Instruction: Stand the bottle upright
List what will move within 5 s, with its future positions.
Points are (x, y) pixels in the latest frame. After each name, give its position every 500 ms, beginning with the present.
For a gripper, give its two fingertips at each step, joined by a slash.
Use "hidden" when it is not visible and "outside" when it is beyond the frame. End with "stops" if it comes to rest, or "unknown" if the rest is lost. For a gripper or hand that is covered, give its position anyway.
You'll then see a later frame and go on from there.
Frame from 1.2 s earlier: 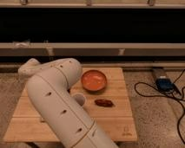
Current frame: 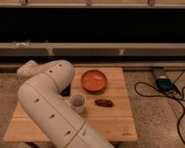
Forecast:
clear plastic bottle with label: hidden hidden (56, 95) (53, 90) hidden hidden hidden (41, 74) stops
robot's right gripper: (51, 107)/(61, 94) (55, 103)/(59, 98) (53, 96)/(54, 95) (48, 91)/(49, 90) (43, 86)/(43, 86) (38, 80)/(39, 79) (35, 76)/(36, 75) (36, 73)/(36, 72) (36, 72)/(37, 71) (36, 71)/(37, 70) (37, 73)/(37, 72)

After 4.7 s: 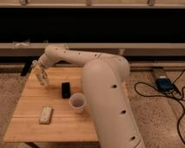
clear plastic bottle with label: (41, 74) (41, 75) (42, 75) (42, 76) (42, 76) (42, 77) (42, 78) (42, 79) (43, 79) (43, 80) (44, 80)
robot's right gripper: (37, 71)/(37, 71) (37, 73)/(37, 72) (37, 73)/(37, 72) (39, 73)/(39, 73) (39, 73)/(40, 72) (39, 74)/(39, 73) (38, 76)/(39, 74) (34, 82)/(41, 71) (34, 84)/(43, 69) (34, 83)/(44, 69) (36, 81)/(45, 67)

